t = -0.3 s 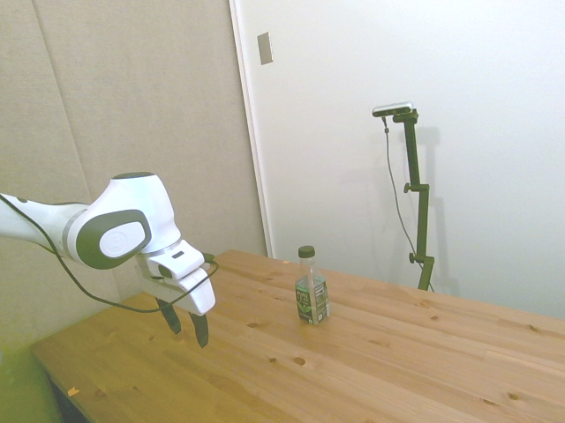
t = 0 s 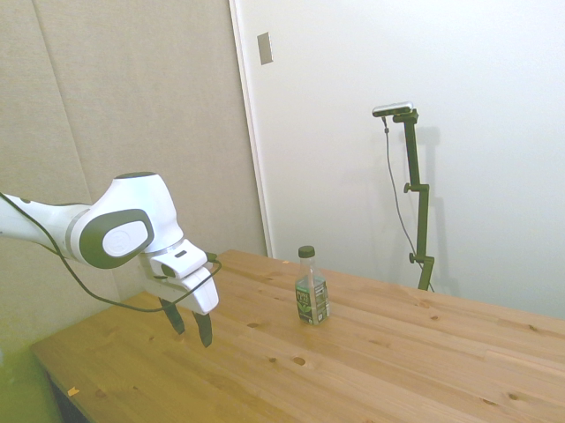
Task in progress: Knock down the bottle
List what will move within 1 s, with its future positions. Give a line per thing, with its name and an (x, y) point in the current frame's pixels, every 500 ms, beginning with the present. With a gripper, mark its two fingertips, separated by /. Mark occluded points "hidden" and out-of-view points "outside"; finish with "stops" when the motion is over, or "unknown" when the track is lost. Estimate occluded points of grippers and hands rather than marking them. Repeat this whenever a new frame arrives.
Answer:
gripper: (207, 340)/(183, 329) (252, 300)/(231, 290) (282, 281)/(272, 276)

